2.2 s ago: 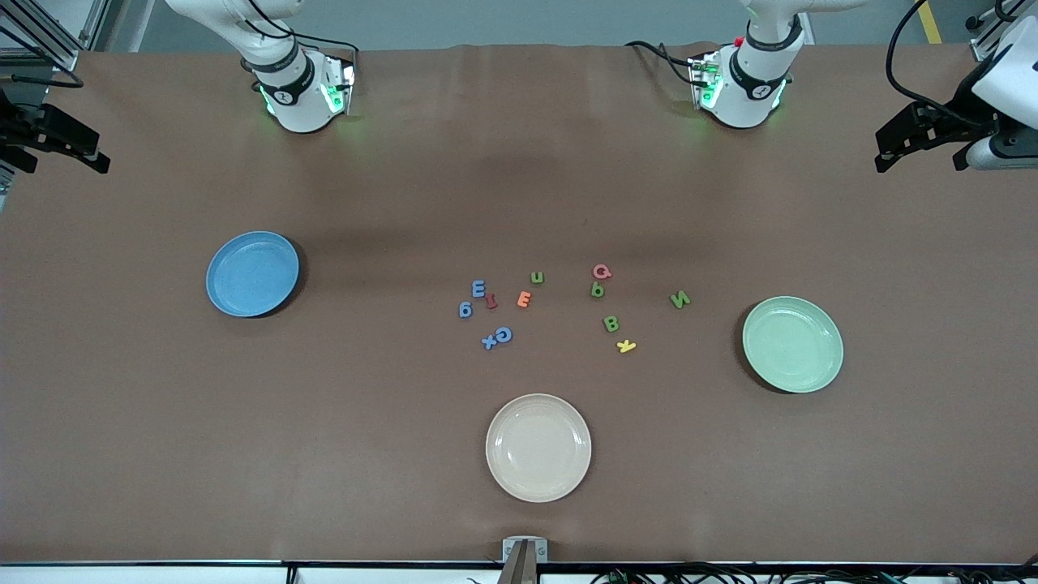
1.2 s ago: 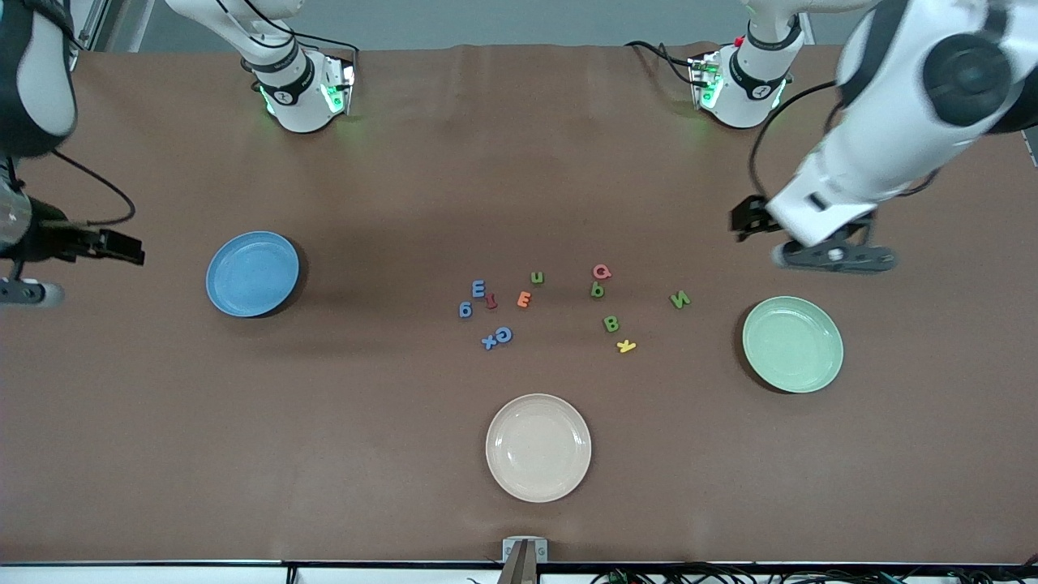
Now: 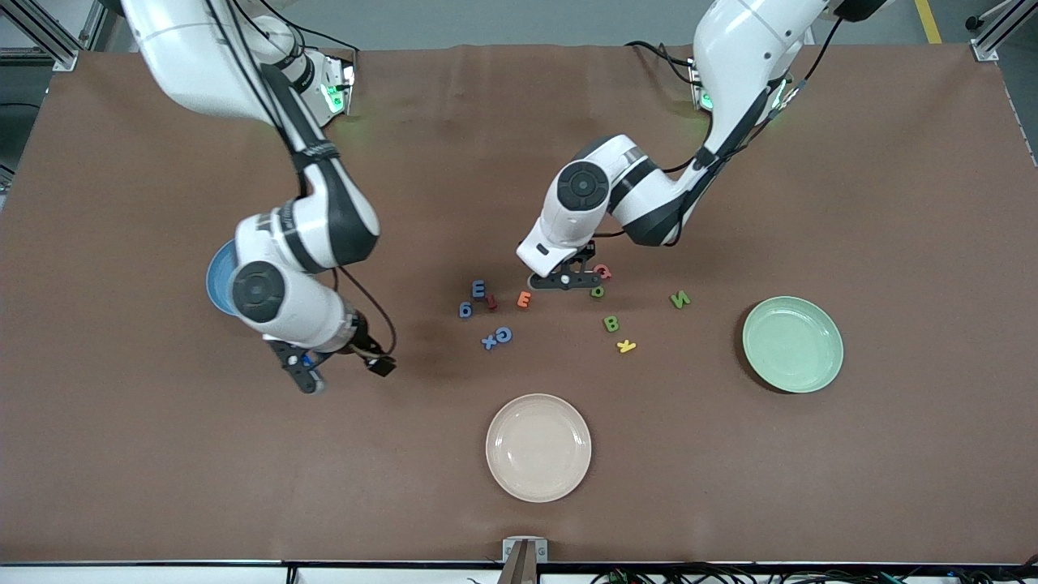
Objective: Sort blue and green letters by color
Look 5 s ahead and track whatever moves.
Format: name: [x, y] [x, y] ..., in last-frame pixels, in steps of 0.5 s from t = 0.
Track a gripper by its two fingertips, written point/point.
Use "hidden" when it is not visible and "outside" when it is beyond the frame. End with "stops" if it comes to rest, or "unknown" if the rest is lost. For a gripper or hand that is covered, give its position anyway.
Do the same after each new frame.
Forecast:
blue letter x: [488, 342] [488, 342] [488, 342] hidden hidden hidden hidden hidden hidden hidden [284, 286]
robot's left gripper: [536, 264]/[565, 264] [529, 272]/[552, 270] [530, 274]/[551, 273] [530, 276]/[548, 275] [539, 283]/[551, 282] [587, 300]/[599, 297] [680, 335]/[693, 332] [771, 344]/[783, 343] [792, 344]/[804, 344] [787, 345]/[798, 346] [780, 350]/[820, 352]
robot's right gripper: [358, 327]/[386, 362] [424, 327]/[449, 361] [458, 324]/[479, 356] [475, 329]/[492, 356] [478, 331]/[493, 353] [483, 337]/[490, 347] [451, 346]/[459, 355] [370, 331]/[381, 338] [307, 285]/[318, 289] [263, 270]/[275, 272] [255, 268]/[294, 276]

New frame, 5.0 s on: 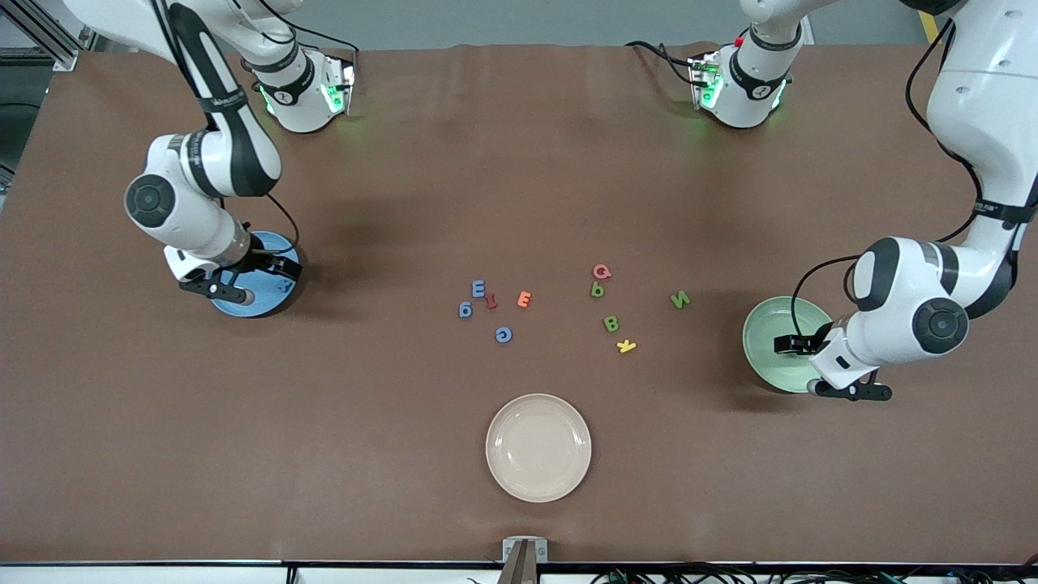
robot's left gripper: [780, 350]/[820, 352] [751, 344]/[798, 345] [672, 336]/[714, 329] [614, 334]/[647, 325] [590, 334]/[614, 324] [589, 340]/[612, 330] [594, 341]/[616, 330] [603, 339]/[625, 330] [600, 332]/[621, 323] [605, 325]/[617, 321] [620, 343]/[632, 339]
robot's right gripper: [255, 268]/[294, 277] [338, 279]/[376, 297] [425, 308]/[457, 335] [463, 319]/[486, 353] [489, 321]/[505, 358] [495, 321]/[509, 352] [501, 332]/[507, 345] [456, 325]/[466, 337] [362, 303]/[376, 313] [282, 260]/[297, 266] [262, 251]/[277, 256]

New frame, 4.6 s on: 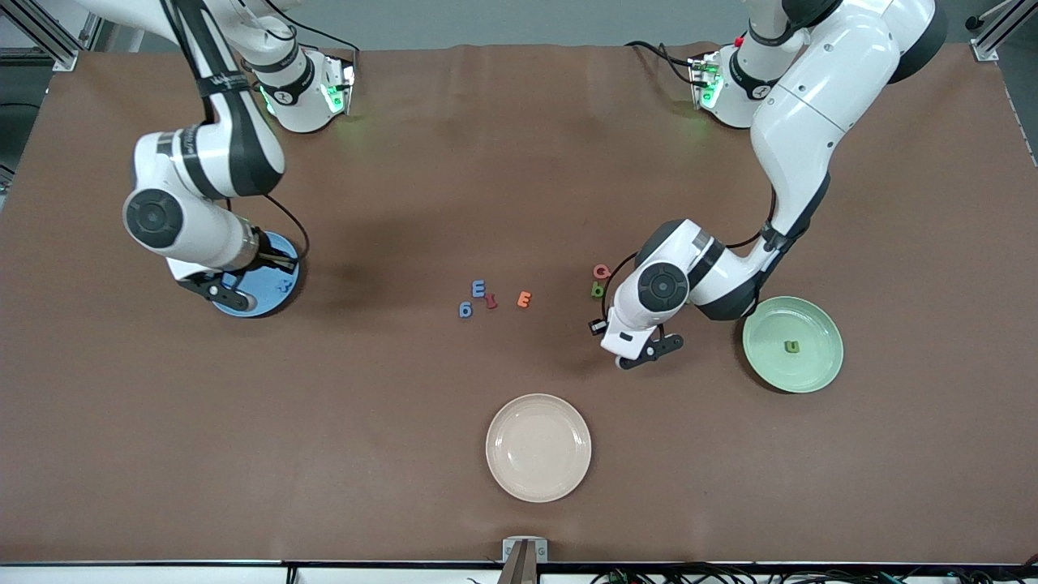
green capital letter B: hidden hidden [715, 371] [743, 371] [787, 362] [801, 353] stops
robot's left gripper: [607, 326]/[618, 322] [625, 347]/[637, 342] [678, 365]/[691, 361] [726, 366]/[739, 362] [781, 358]/[794, 355] [792, 349]/[805, 348] [791, 345]/[804, 344] [791, 344]/[804, 344] [791, 347]/[804, 346] [789, 347]/[801, 347] [783, 349]/[810, 348]
robot's right gripper: [273, 257]/[288, 263] [261, 250]/[275, 256] [244, 245]/[281, 258] [298, 245]/[337, 263] [392, 264]/[434, 275] [445, 294]/[486, 301] [453, 302]/[493, 307] [450, 308]/[484, 311] [450, 307]/[477, 309] [453, 306]/[474, 307] [456, 308]/[468, 309]

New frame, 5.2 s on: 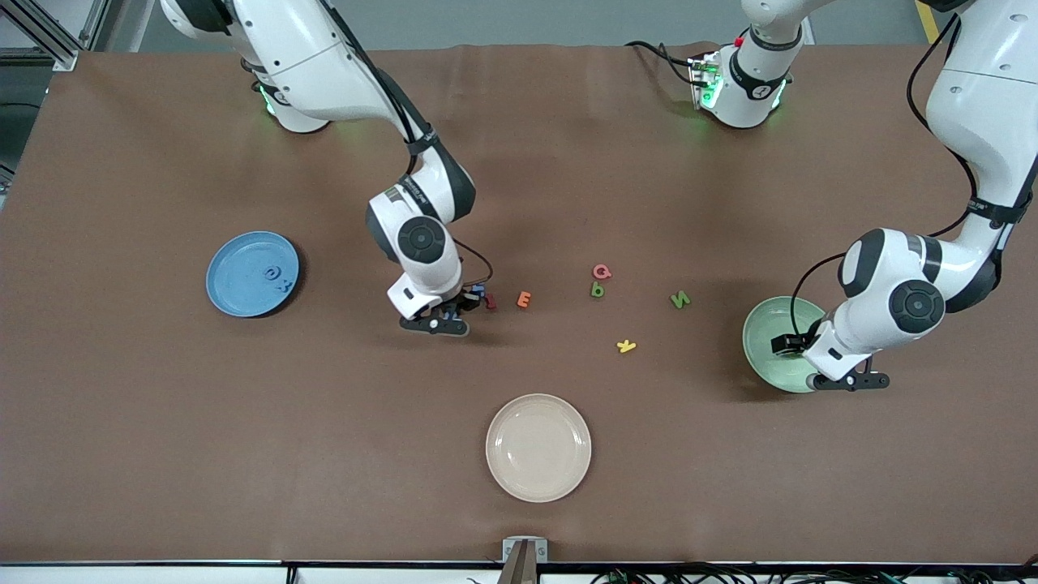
robot's left gripper: [780, 352]/[819, 350] [768, 361]/[815, 362] [703, 339]/[750, 340] [631, 315]/[670, 324] [579, 295]/[613, 303] [582, 295]/[612, 302] [584, 291]/[609, 296] [592, 292]/[605, 295] [596, 302]/[608, 305] [629, 333]/[642, 334] [693, 368]/[707, 367]
robot's right gripper: [445, 309]/[456, 310] [343, 303]/[356, 302] [261, 269]/[274, 266] [235, 250]/[252, 247] [221, 253]/[264, 244] [297, 252]/[342, 250] [372, 259]/[415, 259] [431, 266]/[466, 267] [469, 276]/[502, 278] [465, 285]/[496, 287] [464, 286]/[492, 288]

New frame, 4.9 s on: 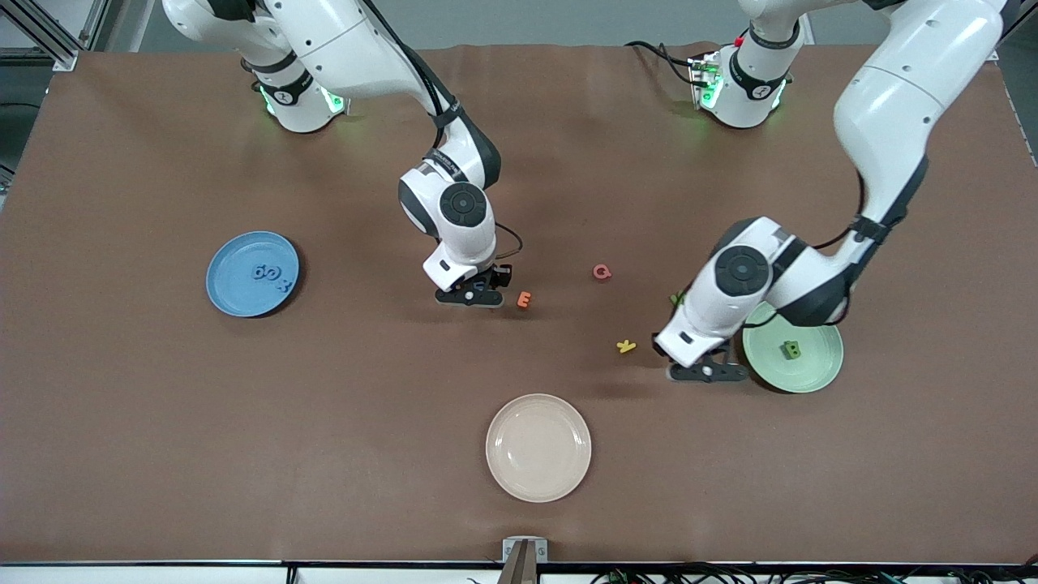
green lowercase letter b: hidden [743, 381] [806, 381] [829, 359] [819, 349] [809, 348] [800, 348] [795, 350] stops
robot's left gripper: [672, 358]/[685, 359] [738, 381]/[753, 380] [801, 384]/[816, 385] [827, 360]/[841, 361] [815, 348]/[829, 350] [806, 345]/[820, 347] [794, 347]/[807, 350] [789, 348]/[802, 350] [794, 349]/[807, 351] [788, 350]/[801, 352] [784, 350]/[814, 355]
robot's right gripper: [464, 286]/[493, 288] [463, 285]/[490, 286] [468, 286]/[488, 287] [474, 289]/[486, 289] [448, 296]/[460, 297] [357, 282]/[370, 282] [270, 255]/[283, 252] [241, 251]/[254, 248] [220, 251]/[250, 244] [208, 258]/[251, 248] [170, 267]/[220, 261]

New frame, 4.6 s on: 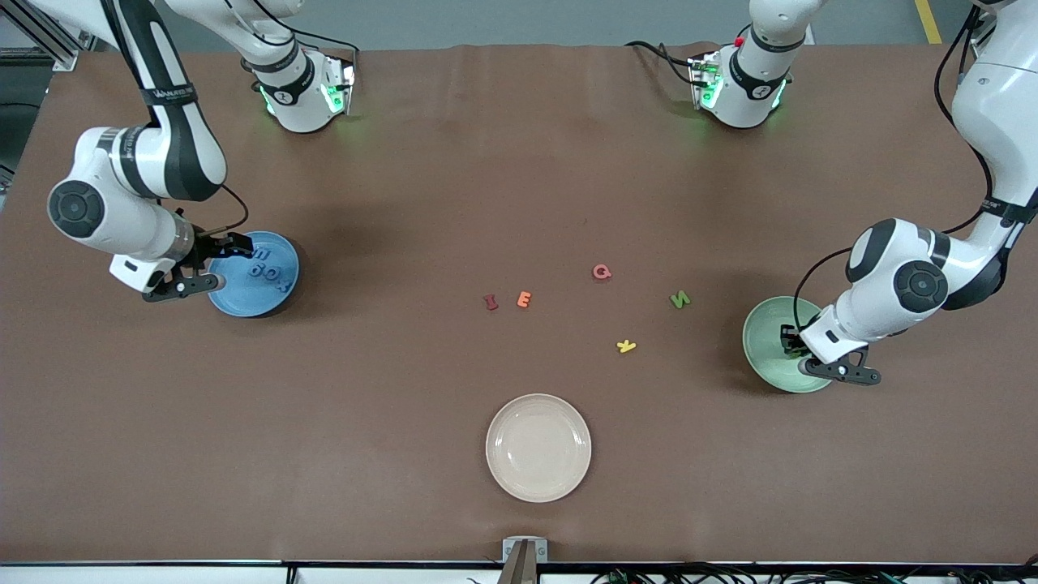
green capital letter B: [793, 352] [789, 361] [784, 370] stops
robot's left gripper: [789, 350]/[801, 352] [784, 352]/[823, 358] [794, 364]/[840, 371] [816, 377]/[868, 384] [847, 383]/[906, 388] [892, 381]/[959, 382] [911, 303]/[982, 297] [892, 257]/[961, 252] [899, 239]/[972, 228] [910, 224]/[983, 213] [913, 218]/[985, 209]
robot's right gripper: [202, 264]/[246, 254] [156, 265]/[208, 260] [88, 252]/[151, 251] [53, 251]/[122, 250] [60, 241]/[127, 241] [68, 231]/[134, 230] [56, 183]/[123, 182] [51, 174]/[119, 172] [53, 179]/[121, 178] [50, 184]/[119, 182] [38, 181]/[108, 179]

